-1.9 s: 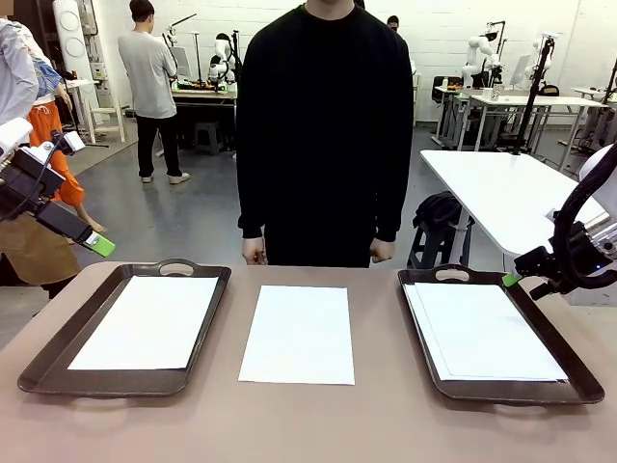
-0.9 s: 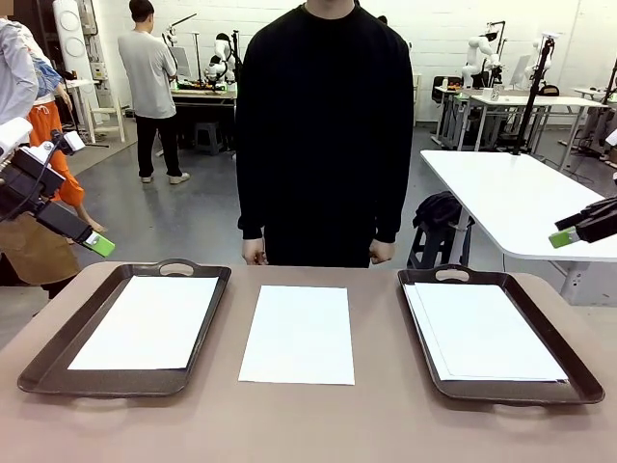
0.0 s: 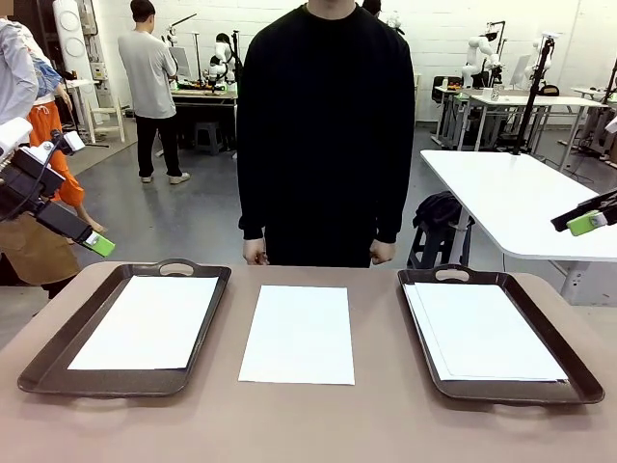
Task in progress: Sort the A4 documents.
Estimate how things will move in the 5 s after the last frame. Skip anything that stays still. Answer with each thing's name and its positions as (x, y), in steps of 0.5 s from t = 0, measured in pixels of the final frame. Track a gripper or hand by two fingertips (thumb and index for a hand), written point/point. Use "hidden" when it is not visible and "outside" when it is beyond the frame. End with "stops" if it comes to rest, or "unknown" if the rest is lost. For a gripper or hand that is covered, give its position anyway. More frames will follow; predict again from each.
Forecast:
white A4 sheet: (300, 334) (300, 334) (300, 334) (300, 334) (304, 331) (308, 283) (309, 245) (305, 236) (307, 234) stops
hand on the left: (262, 262)/(257, 265) (264, 262)/(259, 265) (266, 262)/(260, 265) (259, 264)/(255, 271) (275, 283)/(261, 290) (274, 256)/(261, 262) (268, 228)/(259, 234) (265, 218)/(259, 227) (271, 216)/(264, 225) (280, 216)/(269, 224) (273, 217)/(262, 223)
hand on the right: (372, 258)/(376, 263) (374, 258)/(377, 264) (371, 258)/(374, 265) (360, 253)/(362, 264) (345, 270)/(354, 289) (338, 255)/(350, 267) (336, 237)/(349, 242) (340, 225)/(352, 231) (343, 223)/(356, 229) (347, 224)/(361, 230) (396, 237)/(416, 246)

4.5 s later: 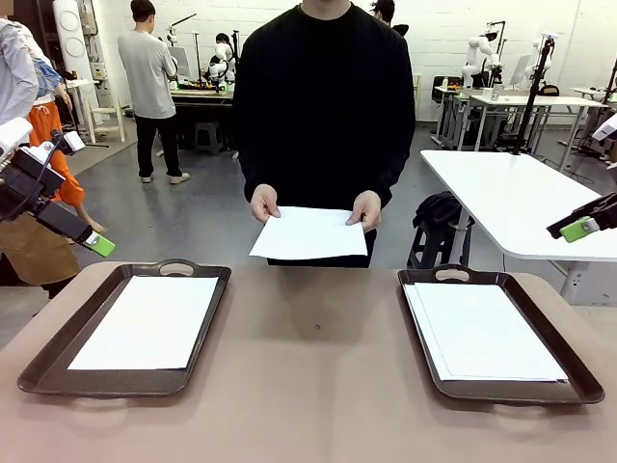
white A4 sheet: (310, 233) (308, 231) (305, 229) (299, 227) (291, 227) (288, 226) (286, 224) (287, 222) (286, 221) (289, 219) (290, 217)
hand on the left: (280, 216)/(269, 224) (273, 217)/(262, 223) (267, 218)/(255, 223) (263, 217)/(252, 220) (262, 214)/(251, 215) (259, 211)/(247, 213) (256, 209)/(245, 211) stops
hand on the right: (347, 224)/(361, 230) (396, 237)/(416, 246) (444, 251)/(472, 263) (465, 258)/(496, 272) (467, 260)/(497, 277) (463, 261)/(493, 277) (460, 261)/(490, 276) (460, 259)/(491, 274) (458, 257)/(488, 270) stops
robot's right gripper: (551, 235)/(562, 237) (551, 235)/(562, 237) (551, 235)/(562, 237) (551, 235)/(562, 237) (551, 235)/(562, 237) (550, 236)/(562, 237) (542, 239)/(552, 234) (514, 245)/(521, 225) (474, 259)/(479, 226) (437, 258)/(443, 219) (400, 263)/(405, 220)

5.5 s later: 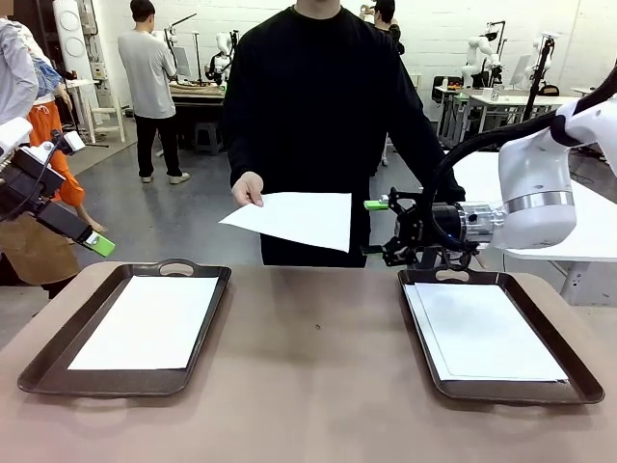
white A4 sheet: (296, 218) (306, 220) (310, 222) (311, 222) (310, 221) (310, 222) (323, 231) (331, 238) (327, 239) (334, 238) (341, 238)
hand on the left: (262, 205)/(250, 208) (268, 207)/(255, 211) (270, 209)/(257, 212) (271, 209)/(258, 212) (270, 209)/(257, 212) (269, 214)/(258, 217) (267, 241)/(258, 244) (263, 262)/(257, 265) (256, 259)/(254, 265) stops
robot's right gripper: (363, 252)/(367, 209) (352, 238)/(356, 198) (341, 237)/(345, 196) (338, 229)/(340, 203) (337, 222)/(338, 215) (338, 220)/(338, 219) stops

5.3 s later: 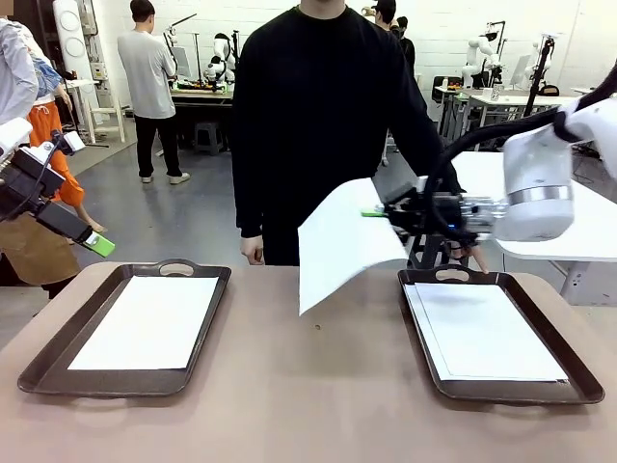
white A4 sheet: (345, 237) (402, 270) (445, 291) (466, 314) (480, 326) (485, 328) (482, 329) (485, 327) (491, 326) stops
hand on the right: (458, 258)/(487, 274) (459, 256)/(490, 269) (462, 254)/(498, 261) (464, 255)/(496, 264) (464, 254)/(493, 266) stops
robot's right gripper: (359, 214)/(359, 213) (431, 239)/(431, 239) (447, 270)/(447, 270) (484, 286)/(484, 285) (498, 310)/(498, 309) (506, 308)/(506, 308) (501, 311)/(500, 310) (510, 314)/(501, 301) (529, 311)/(507, 295) (538, 310)/(509, 301) (537, 305)/(506, 302)

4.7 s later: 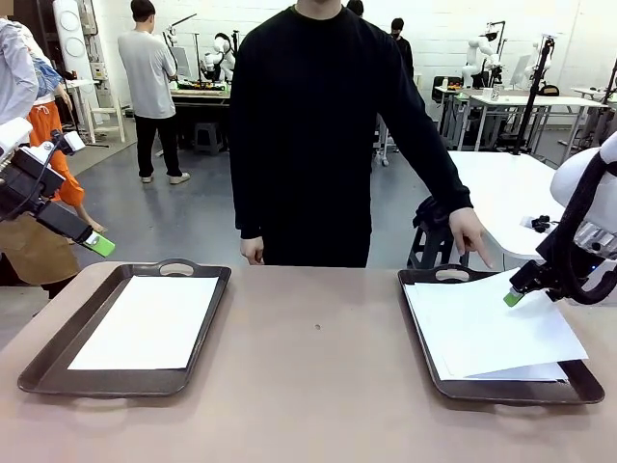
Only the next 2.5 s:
white A4 sheet: (493, 325) (492, 325) (481, 333) stops
hand on the right: (461, 255)/(492, 268) (464, 255)/(494, 268) (464, 256)/(492, 270) (390, 252)/(396, 259) (372, 252)/(375, 258) (371, 253)/(374, 258)
robot's right gripper: (538, 310)/(508, 304) (541, 302)/(510, 301) (549, 300)/(515, 303) stops

